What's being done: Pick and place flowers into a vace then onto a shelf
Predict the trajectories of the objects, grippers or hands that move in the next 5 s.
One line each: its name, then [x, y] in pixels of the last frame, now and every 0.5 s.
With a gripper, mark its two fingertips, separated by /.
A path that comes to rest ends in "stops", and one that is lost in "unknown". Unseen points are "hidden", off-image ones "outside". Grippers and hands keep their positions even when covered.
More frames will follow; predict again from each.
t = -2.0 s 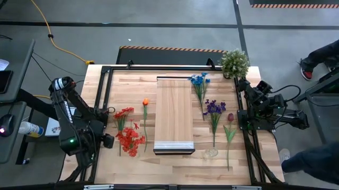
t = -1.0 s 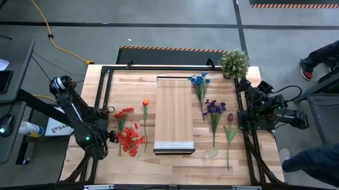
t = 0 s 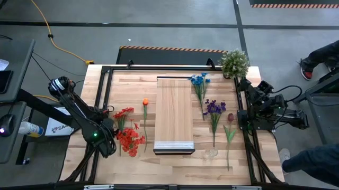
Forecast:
red poppy bunch with long green stem: [122, 125] [122, 125] [122, 125] [122, 125] [122, 125] [122, 125] [122, 125] [122, 124] [119, 124] [117, 123] [109, 121]
robot's left gripper: [113, 133]/[122, 133] [115, 135]/[124, 135] [117, 134]/[125, 134] [117, 133]/[125, 134] [114, 135]/[123, 135] [114, 134]/[123, 134] [114, 133]/[123, 133] [113, 133]/[120, 133] [114, 132]/[116, 132] [113, 132]/[114, 132] [105, 132]/[106, 132]

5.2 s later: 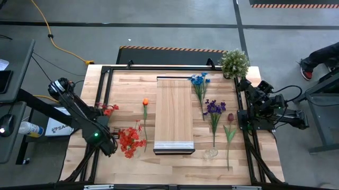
red poppy bunch with long green stem: [106, 120] [104, 119] [104, 122] [104, 125] [104, 126] [107, 126] [109, 125] [110, 126] [111, 126] [112, 124] [113, 118]
robot's left gripper: [103, 132]/[104, 132] [103, 130]/[104, 130] [101, 133]/[103, 133] [100, 138]/[101, 138] [99, 139]/[101, 139] [103, 140]/[104, 140] [106, 140]/[107, 140] [105, 142]/[106, 142] [104, 143]/[105, 144] [109, 139]/[110, 140] [113, 135]/[114, 135]

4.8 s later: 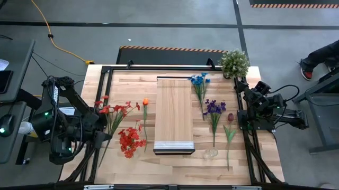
red poppy bunch with long green stem: [113, 122] [112, 112] [113, 113] [104, 123] [85, 142] [79, 160] [84, 167] [96, 173] [108, 178] [112, 178] [119, 174]
robot's left gripper: [112, 136]/[112, 137] [113, 128]/[114, 128] [115, 129]/[116, 130] [117, 138]/[117, 140] [101, 153]/[100, 155] [102, 159]/[102, 161] [107, 154]/[107, 156] [118, 158]/[118, 160] [121, 165]/[122, 167] [124, 166]/[124, 168] [131, 161]/[132, 162]

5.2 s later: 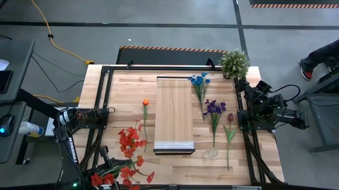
red poppy bunch with long green stem: [123, 172] [126, 168] [127, 165] [127, 161] [126, 155] [126, 151] [126, 150] [126, 151] [126, 150] [127, 149] [130, 149]
dense red flower bouquet: [131, 141] [131, 141] [131, 141] [132, 141] [132, 140] [131, 139] [128, 138] [125, 138] stops
robot's left gripper: [132, 160]/[132, 162] [133, 158]/[133, 160] [133, 156]/[134, 157] [132, 151]/[133, 152] [132, 149]/[133, 151] [132, 148]/[132, 150] stops

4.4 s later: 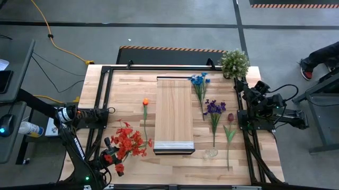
red poppy bunch with long green stem: [127, 149] [129, 149] [132, 148] stops
robot's left gripper: [131, 146]/[132, 150] [130, 146]/[132, 150] [130, 146]/[132, 150] [129, 146]/[133, 155] [128, 151]/[131, 161] [126, 159]/[129, 171] [125, 152]/[127, 167] [125, 106]/[130, 119] [124, 74]/[130, 82] [127, 67]/[133, 72] [138, 67]/[145, 71]

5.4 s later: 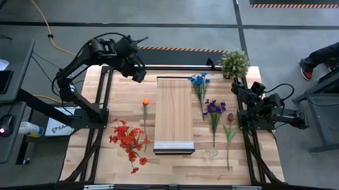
robot's left gripper: [137, 77]/[144, 80] [135, 88]/[141, 91] [136, 97]/[143, 99] [136, 105]/[142, 107] [139, 109]/[146, 110] [139, 110]/[146, 111] [143, 112]/[149, 113] [144, 113]/[151, 114] [141, 115]/[148, 116] [140, 115]/[147, 115] [138, 114]/[145, 114]

